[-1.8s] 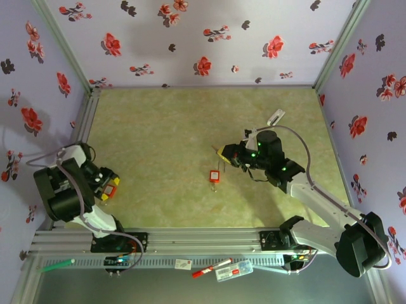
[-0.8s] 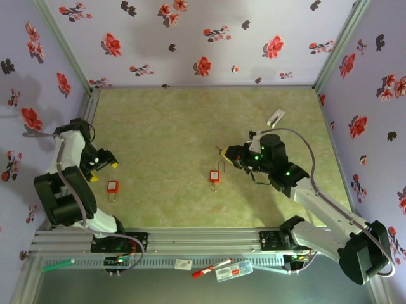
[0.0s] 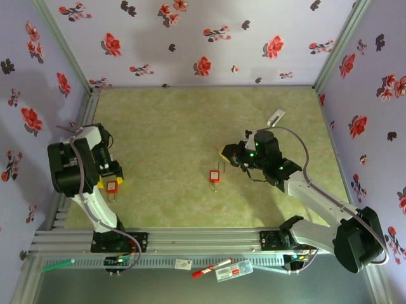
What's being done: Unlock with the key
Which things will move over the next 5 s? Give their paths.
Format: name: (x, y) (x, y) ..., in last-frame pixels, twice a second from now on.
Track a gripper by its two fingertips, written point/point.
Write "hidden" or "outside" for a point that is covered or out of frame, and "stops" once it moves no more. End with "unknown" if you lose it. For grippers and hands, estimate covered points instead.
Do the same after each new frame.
red padlock: (112, 190) (114, 190) (123, 187) (158, 173) (172, 169) (172, 169) (172, 169) (173, 171) hidden hidden hidden
small metal key: (219, 149) (218, 148) (218, 148) (222, 147) (225, 147) (226, 148) (226, 149) (229, 148) (231, 147) (233, 146) (221, 163)
robot's left gripper: (104, 187)/(118, 183) (110, 187)/(119, 185) (120, 183)/(128, 182) (170, 163)/(177, 162) (165, 168)/(181, 166) (165, 166)/(179, 165) (167, 167)/(179, 167) (170, 167)/(177, 168) (182, 148)/(188, 153) (197, 148)/(197, 158) (201, 153)/(200, 163)
robot's right gripper: (221, 152)/(221, 152) (220, 150)/(220, 150) (220, 149)/(221, 150) (224, 149)/(224, 149) (228, 149)/(228, 149) (228, 150)/(228, 150) (228, 151)/(228, 151) (230, 151)/(230, 151) (239, 143)/(239, 143) (237, 149)/(237, 149) (227, 165)/(227, 165)

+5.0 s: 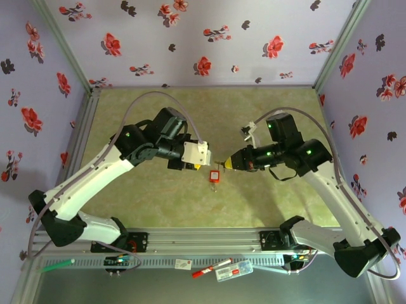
red padlock: hidden hidden hidden hidden hidden hidden hidden (207, 163) hidden hidden (217, 159)
small metal key: (221, 163) (219, 162) (218, 164) (216, 167) hidden hidden hidden hidden hidden (228, 157) (227, 153)
robot's left gripper: (201, 153)/(200, 163) (204, 157)/(202, 167) (205, 158)/(203, 168) (205, 159)/(203, 169) (204, 165)/(201, 174) (203, 163)/(202, 173) (209, 168)/(208, 178) (204, 160)/(203, 169) (210, 155)/(211, 165) (218, 155)/(220, 164) (218, 159)/(219, 167)
robot's right gripper: (227, 165)/(227, 165) (222, 163)/(222, 163) (222, 166)/(222, 166) (220, 168)/(220, 168) (218, 173)/(219, 174) (215, 170)/(215, 170) (217, 173)/(217, 173) (212, 164)/(212, 164) (218, 156)/(218, 160) (242, 148)/(244, 162) (239, 158)/(245, 166)

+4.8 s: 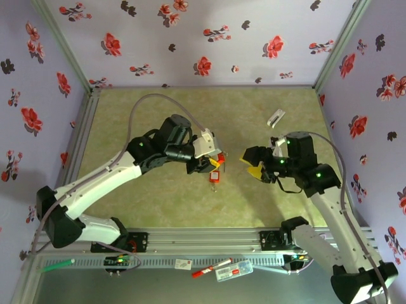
red padlock: (216, 160) (219, 156) (221, 153) (222, 152) (216, 164) (207, 174) hidden hidden hidden (188, 190) (188, 190)
small metal key: (226, 155) (229, 150) (231, 146) (233, 145) (226, 157) (212, 173) (201, 182) hidden hidden (203, 193) (203, 193)
robot's left gripper: (217, 155)/(219, 164) (221, 160)/(222, 169) (221, 151)/(223, 159) (226, 147)/(228, 155) (221, 162)/(221, 169) (197, 168)/(198, 176) (189, 167)/(191, 174) (194, 176)/(195, 184) (191, 181)/(192, 194) (180, 149)/(192, 170) (111, 110)/(140, 112)
robot's right gripper: (241, 157)/(248, 168) (228, 164)/(234, 169) (227, 171)/(229, 173) (217, 165)/(218, 166) (224, 159)/(225, 161) (235, 158)/(237, 162) (236, 160)/(239, 164) (238, 159)/(240, 163) (237, 159)/(240, 163) (231, 161)/(237, 167) (180, 192)/(191, 184)

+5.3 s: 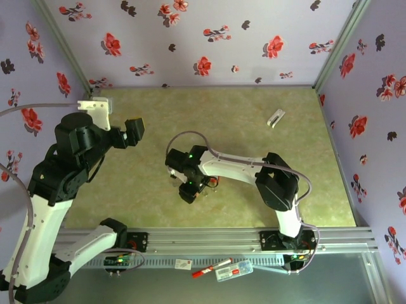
red padlock: (188, 190) (188, 190) (188, 189) (188, 189) (188, 189) (188, 189) (190, 186) (196, 178) (196, 176) stops
robot's left gripper: (109, 117)/(138, 118) (108, 119)/(137, 120) (107, 120)/(136, 121) (105, 120)/(135, 121) (100, 125)/(130, 126) (100, 125)/(130, 126) (100, 125)/(130, 126) (100, 126)/(130, 127) (98, 130)/(128, 131) (103, 141)/(131, 139) (93, 147)/(117, 139)
robot's right gripper: (191, 199)/(199, 188) (190, 197)/(197, 186) (188, 195)/(196, 185) (184, 191)/(193, 179) (185, 194)/(194, 181) (190, 198)/(197, 187) (192, 193)/(198, 189) (194, 185)/(202, 184) (185, 169)/(199, 171) (237, 132)/(263, 135) (281, 137)/(305, 145)

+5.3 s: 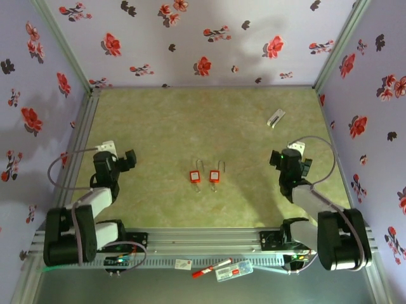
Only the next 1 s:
robot's left gripper: (107, 156)/(129, 151) (114, 142)/(135, 141) (113, 140)/(135, 138)
robot's right gripper: (280, 152)/(303, 158) (280, 141)/(301, 147) (275, 136)/(296, 141)

